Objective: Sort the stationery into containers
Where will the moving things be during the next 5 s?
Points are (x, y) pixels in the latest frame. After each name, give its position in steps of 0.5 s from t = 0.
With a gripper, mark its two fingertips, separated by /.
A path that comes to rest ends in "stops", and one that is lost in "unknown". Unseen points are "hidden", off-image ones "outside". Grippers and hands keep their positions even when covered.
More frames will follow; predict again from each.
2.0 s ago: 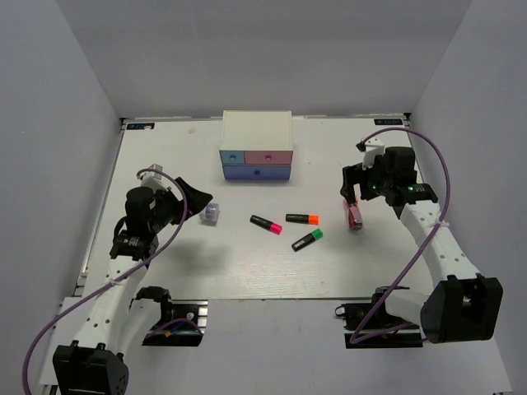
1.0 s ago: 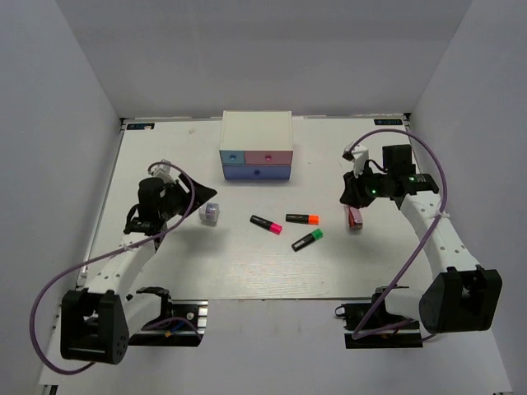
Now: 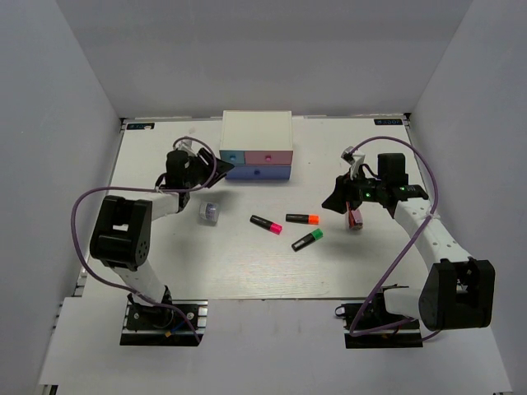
small light blue drawer: (232, 157) (232, 157) (232, 155) (232, 155) (232, 160) (233, 171) stops
robot's left gripper: (225, 172)/(232, 165) (230, 166)/(236, 160) (229, 159)/(234, 155) (232, 157)/(234, 155) (232, 166)/(235, 163) (234, 181)/(236, 179) stops
robot's right gripper: (322, 204)/(330, 197) (322, 203)/(330, 197) (323, 203)/(331, 197) (323, 202)/(331, 197) (323, 202)/(331, 196) (323, 202)/(331, 196) (323, 202)/(331, 195) (318, 194)/(327, 181) (287, 177)/(290, 154) (264, 164)/(266, 143) (258, 166)/(261, 149)

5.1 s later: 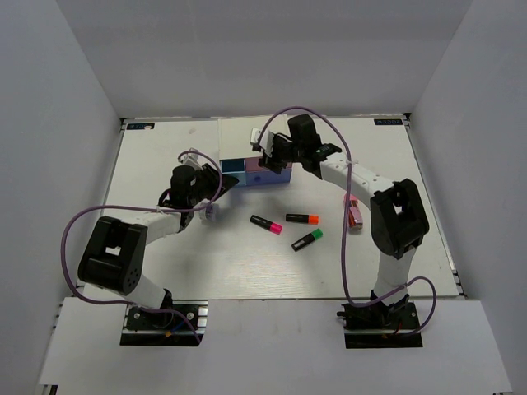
small clear jar of clips: (210, 212) (210, 212) (210, 212) (210, 212) (210, 212) (210, 212) (210, 212) (210, 212) hidden hidden (216, 170)
robot's left gripper: (235, 183)/(237, 181) (234, 186)/(237, 183) (234, 189)/(237, 186) (229, 199)/(242, 188) (214, 206)/(231, 199) (194, 220)/(216, 214) (193, 213)/(217, 210) (191, 211)/(216, 209) (199, 211)/(217, 210) (196, 209)/(213, 207) (205, 165)/(221, 162)
robot's right gripper: (259, 165)/(262, 149) (260, 156)/(261, 151) (259, 157)/(261, 150) (259, 160)/(262, 146) (265, 169)/(270, 150) (281, 181)/(291, 154) (293, 199)/(295, 193) (294, 202)/(297, 193) (294, 202)/(298, 194) (293, 204)/(298, 193) (292, 199)/(294, 194)

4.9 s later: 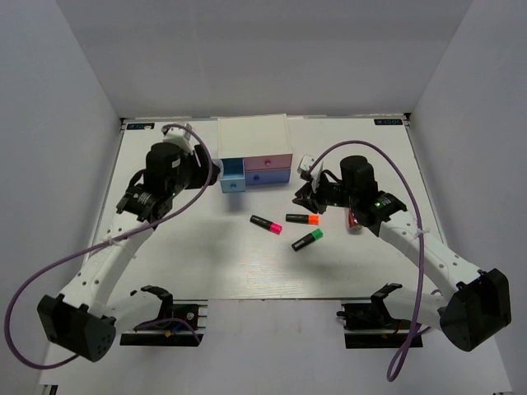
small clear jar of clips: (214, 170) (225, 169) (233, 165) (235, 168) (237, 168) (238, 168) (238, 168) (237, 170) (235, 172) stops
robot's left gripper: (200, 170)/(217, 168) (213, 168)/(230, 164) (221, 165)/(237, 162) (223, 167)/(240, 164) (225, 159)/(248, 155) (224, 160)/(246, 157) (225, 160)/(242, 157) (224, 160)/(240, 157) (218, 162)/(235, 160) (216, 163)/(239, 160) (210, 173)/(211, 173)
robot's right gripper: (292, 199)/(295, 194) (294, 199)/(297, 194) (294, 198)/(297, 192) (295, 199)/(298, 193) (293, 203)/(300, 189) (293, 203)/(299, 190) (294, 203)/(300, 189) (294, 202)/(301, 189) (294, 202)/(301, 189) (294, 202)/(301, 189) (284, 201)/(284, 201)

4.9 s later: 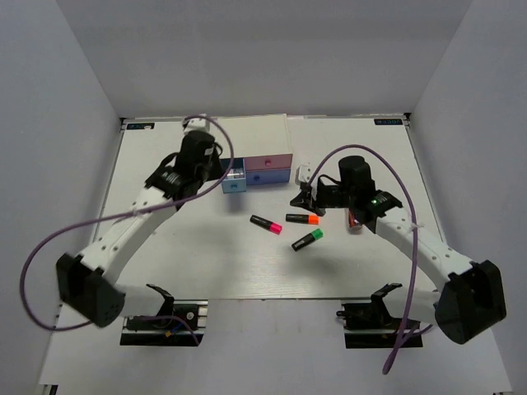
small light blue drawer: (233, 175) (233, 175) (233, 175) (232, 169) (232, 165) (232, 165) (232, 165) hidden hidden (229, 160) (229, 160)
robot's left gripper: (219, 164)/(219, 164) (195, 232)/(208, 225) (196, 238)/(211, 228) (196, 238)/(211, 228) (198, 236)/(212, 226) (222, 224)/(231, 219) (257, 191)/(261, 189) (263, 176)/(272, 171) (264, 172)/(273, 166) (268, 165)/(271, 162) (267, 171)/(267, 171)
robot's right gripper: (290, 202)/(290, 202) (250, 189)/(250, 189) (241, 194)/(241, 194) (240, 179)/(240, 179) (241, 165)/(241, 164) (250, 179)/(250, 179) (294, 191)/(298, 185) (322, 179)/(330, 173) (331, 182)/(339, 177) (334, 185)/(342, 180) (335, 189)/(344, 185)

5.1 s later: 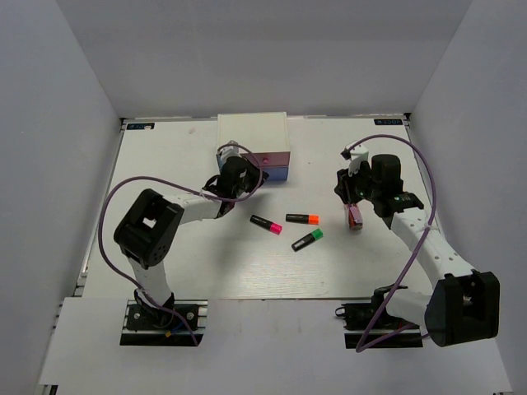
white drawer cabinet: (254, 147) (254, 147) (254, 147) (254, 146) (254, 147) (254, 148) (253, 151) (255, 155) (257, 159) stops
pink drawer: (266, 160) (266, 160) (267, 159) (267, 159) (267, 159) (266, 161) (263, 170) (264, 176) (264, 181) stops
robot's left gripper: (266, 174)/(267, 174) (262, 166)/(272, 160) (262, 160)/(270, 155) (263, 161)/(271, 156) (266, 162)/(270, 159) (265, 167)/(269, 164) (264, 179)/(268, 177) (263, 188)/(267, 187) stops
robot's right gripper: (335, 189)/(344, 185) (335, 189)/(344, 184) (336, 190)/(345, 185) (336, 190)/(345, 185) (337, 190)/(346, 185) (335, 192)/(348, 186) (334, 194)/(348, 186) (334, 194)/(349, 187) (332, 191)/(335, 189) (294, 161)/(299, 151) (277, 170)/(280, 158)

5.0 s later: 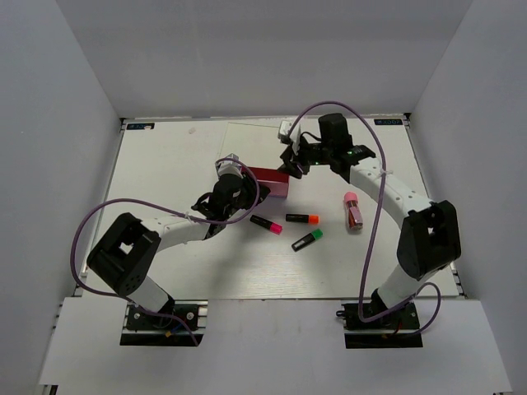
clear tube with pink cap: (353, 211) (353, 211) (353, 211) (353, 211) (353, 211) (353, 211) (352, 211) (350, 212) (346, 204) (331, 170) (286, 153)
robot's left gripper: (265, 192)/(269, 190) (265, 192)/(269, 190) (264, 193)/(268, 191) (258, 201)/(270, 196) (254, 199)/(268, 193) (222, 229)/(238, 219) (214, 240)/(230, 228) (217, 245)/(234, 233) (220, 243)/(236, 231) (223, 241)/(239, 229) (228, 243)/(244, 232)
robot's right gripper: (277, 170)/(280, 157) (275, 172)/(278, 159) (274, 162)/(276, 155) (272, 165)/(278, 148) (280, 157)/(288, 140) (317, 179)/(331, 169) (338, 205)/(356, 199) (342, 214)/(358, 210) (341, 215)/(352, 212) (328, 174)/(336, 165) (277, 151)/(279, 138)

